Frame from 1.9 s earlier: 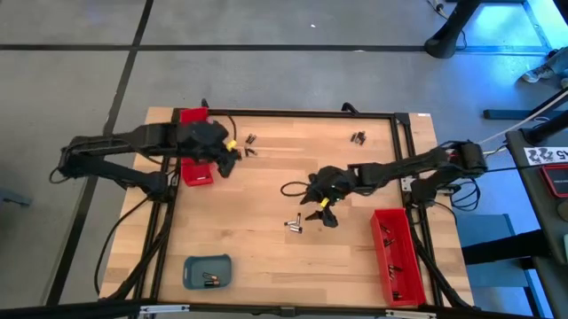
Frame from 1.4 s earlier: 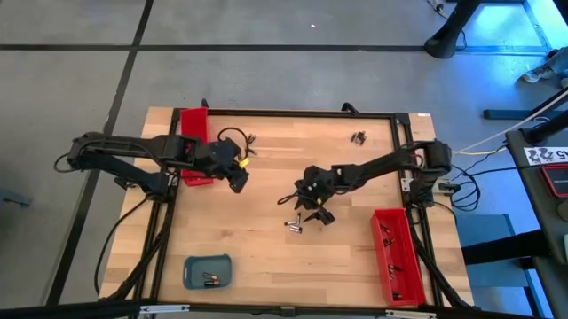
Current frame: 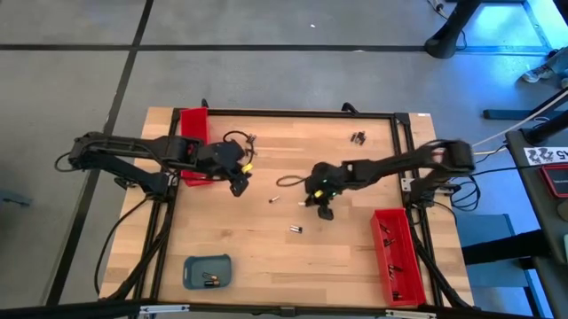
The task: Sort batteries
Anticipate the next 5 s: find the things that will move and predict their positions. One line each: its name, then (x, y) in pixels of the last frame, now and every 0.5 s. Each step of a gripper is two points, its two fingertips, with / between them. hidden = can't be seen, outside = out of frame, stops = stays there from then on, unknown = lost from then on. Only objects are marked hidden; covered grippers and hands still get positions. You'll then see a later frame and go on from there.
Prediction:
silver battery: (274, 198) hidden hidden hidden hidden hidden hidden hidden hidden (257, 170) (257, 170)
silver battery: (304, 204) (299, 187) (296, 184) (296, 184) (296, 184) (296, 185) (296, 187) (284, 180) (276, 175) hidden hidden
robot's left gripper: (248, 170)/(251, 174) (286, 170)/(287, 178) (295, 180)/(296, 190) (297, 182)/(297, 187) (296, 183)/(297, 187) (296, 183)/(297, 187) (296, 186)/(296, 187) (292, 189)/(292, 190) (236, 147)/(237, 149) (194, 133)/(195, 134) (194, 142)/(195, 143)
robot's right gripper: (306, 206)/(306, 205) (304, 185)/(304, 184) (300, 188)/(301, 187) (300, 187)/(300, 186) (300, 187)/(300, 186) (300, 187)/(300, 185) (300, 189)/(301, 187) (301, 192)/(303, 184) (310, 186)/(311, 178) stops

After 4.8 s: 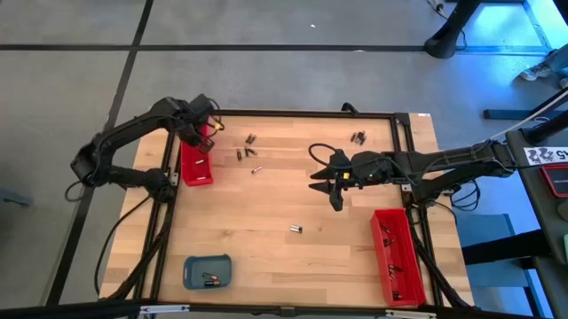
robot's left gripper: (192, 139)/(193, 140) (198, 143)/(199, 144) (201, 141)/(202, 142) (202, 146)/(203, 147) (202, 148)/(203, 150) (201, 141)/(203, 143) (213, 131)/(218, 137) (254, 157)/(256, 164) (279, 186)/(282, 192) (288, 189)/(291, 194) (287, 190)/(291, 194)
robot's right gripper: (310, 185)/(311, 178) (309, 184)/(311, 177) (309, 181)/(311, 174) (309, 181)/(311, 174) (309, 181)/(311, 174) (309, 182)/(311, 175) (308, 191)/(309, 183) (301, 217)/(301, 204) (326, 162)/(334, 153) (362, 137)/(371, 135) (361, 142)/(370, 141)

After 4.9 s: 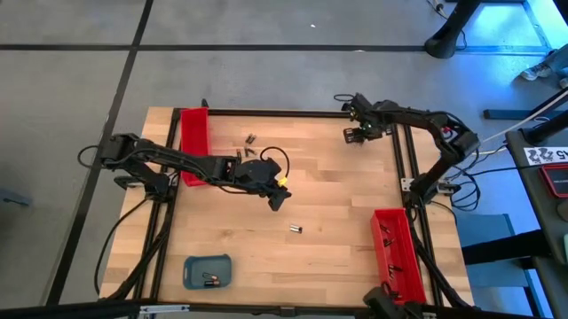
black and copper battery: hidden hidden hidden hidden (294, 175) (268, 192) (241, 211) (215, 230) (187, 249) (168, 264) (165, 267)
black and copper battery: hidden hidden hidden hidden (304, 164) hidden (253, 191) (233, 203) (210, 215) (187, 228) (175, 233)
black and copper battery: (362, 140) hidden hidden hidden (315, 162) (299, 177) hidden (259, 213) (245, 225) (226, 243) (215, 252)
robot's left gripper: (287, 190)/(291, 194) (287, 190)/(291, 194) (287, 191)/(291, 195) (287, 192)/(290, 196) (284, 191)/(288, 196) (297, 179)/(300, 189) (305, 182)/(306, 194) stops
robot's right gripper: (360, 140)/(369, 138) (360, 145)/(368, 143) (365, 145)/(365, 144) (364, 153)/(365, 153) (349, 162)/(349, 161) (317, 187)/(317, 186) (317, 198)/(317, 197) (370, 230)/(370, 230) (404, 261)/(404, 261) (398, 258)/(398, 258) (395, 259)/(395, 258)

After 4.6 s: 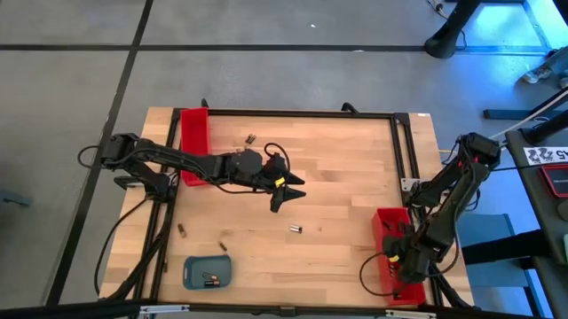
black and copper battery: (182, 230) (173, 234) stops
black and copper battery: (223, 246) (213, 253) stops
robot's left gripper: (304, 183)/(306, 194) (304, 183)/(306, 193) (304, 183)/(306, 193) (304, 183)/(306, 193) (304, 183)/(306, 193) (305, 183)/(306, 194) (295, 186)/(295, 198) (268, 193)/(271, 204) (251, 203)/(255, 214) stops
robot's right gripper: (397, 259)/(397, 259) (394, 258)/(394, 258) (394, 259)/(394, 256) (396, 262)/(396, 259) (394, 260)/(395, 253) (398, 266)/(399, 255) (368, 227)/(372, 217) (319, 223)/(321, 211) (298, 230)/(300, 216) (297, 235)/(297, 224) (296, 225)/(297, 213)

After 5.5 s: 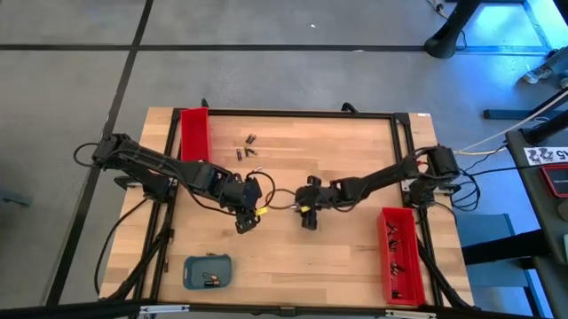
silver battery: (296, 206) (296, 194) (295, 193) (295, 191) (294, 189) (294, 187) (293, 184) (292, 177) (289, 166) stops
silver battery: (296, 208) (295, 197) stops
robot's left gripper: (251, 203)/(255, 215) (252, 202)/(256, 214) (252, 201)/(256, 213) (252, 201)/(256, 213) (252, 201)/(256, 213) (252, 201)/(256, 212) (255, 201)/(260, 212) (260, 182)/(265, 192) (282, 156)/(284, 166) (285, 155)/(284, 168) (289, 157)/(289, 166)
robot's right gripper: (296, 211)/(298, 200) (297, 198)/(299, 188) (298, 198)/(300, 188) (299, 197)/(301, 186) (296, 194)/(298, 186) (299, 193)/(300, 191) (296, 189)/(296, 188) (292, 173)/(292, 172) (291, 157)/(291, 156) (289, 164)/(289, 163) (289, 163)/(289, 162)

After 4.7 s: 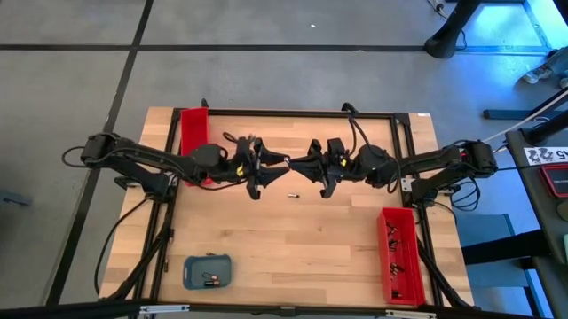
silver battery: (288, 162) (288, 162) (288, 162) (288, 162) (287, 162) (263, 146) hidden hidden hidden hidden hidden
robot's left gripper: (290, 158)/(289, 168) (290, 158)/(290, 166) (290, 159)/(290, 163) (290, 161)/(290, 162) (289, 161)/(289, 162) (266, 145)/(267, 146) (207, 117)/(207, 118) (196, 135)/(196, 136) (201, 144)/(201, 144) (200, 152)/(200, 154) (199, 150)/(200, 157)
robot's right gripper: (289, 163)/(289, 162) (289, 163)/(289, 162) (289, 163)/(289, 162) (289, 163)/(288, 161) (286, 173)/(285, 164) (286, 190)/(286, 182) (286, 190)/(286, 182) (287, 195)/(286, 187) (288, 206)/(289, 198) (287, 200)/(289, 192) (287, 198)/(289, 191)

